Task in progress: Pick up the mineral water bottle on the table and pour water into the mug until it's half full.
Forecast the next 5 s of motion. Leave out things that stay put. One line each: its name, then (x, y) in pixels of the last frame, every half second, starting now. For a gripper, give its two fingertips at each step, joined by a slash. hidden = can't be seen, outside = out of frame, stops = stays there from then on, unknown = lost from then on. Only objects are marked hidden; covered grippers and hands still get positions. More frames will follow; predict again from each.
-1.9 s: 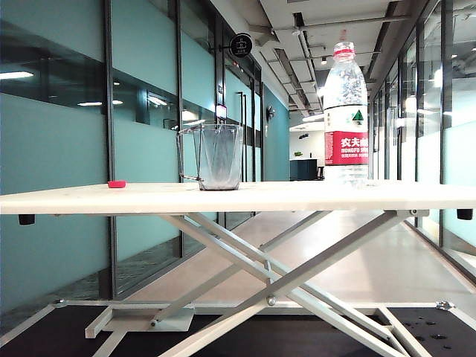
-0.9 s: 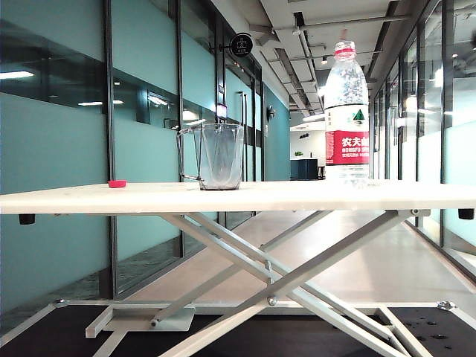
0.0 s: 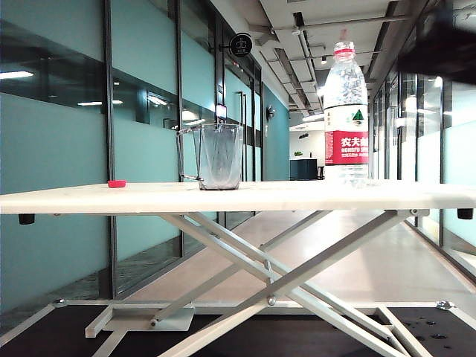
clear water bottle with red label: (346, 117) (345, 117) (344, 117) (344, 117) (345, 117) (339, 116) (320, 113) (300, 109) (304, 112) (305, 111) (306, 106)
robot's right gripper: (393, 65)/(446, 74) (333, 121)/(374, 127) (318, 145)/(355, 149) (316, 134)/(353, 138) (320, 147)/(350, 150) (325, 146)/(343, 148) (301, 146)/(319, 140) (304, 137)/(316, 121) (319, 136)/(325, 117) (320, 126)/(321, 104) (324, 118)/(323, 96)

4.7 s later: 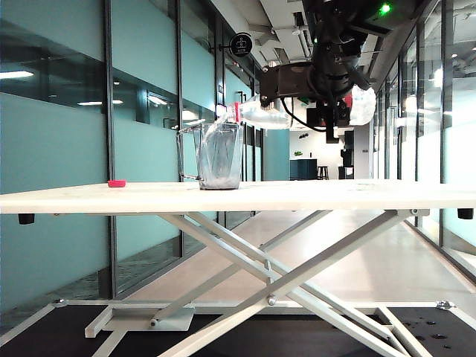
clear water bottle with red label: (304, 109) (307, 105) (306, 104) (290, 105) (303, 111) (299, 119) stops
robot's right gripper: (322, 124)/(322, 103) (326, 118)/(324, 96) (324, 118)/(324, 96) (296, 135)/(309, 120) (291, 137)/(309, 135) (273, 142)/(307, 148) (282, 128)/(318, 134) (338, 88)/(364, 94) (438, 53)/(439, 54) outside outside

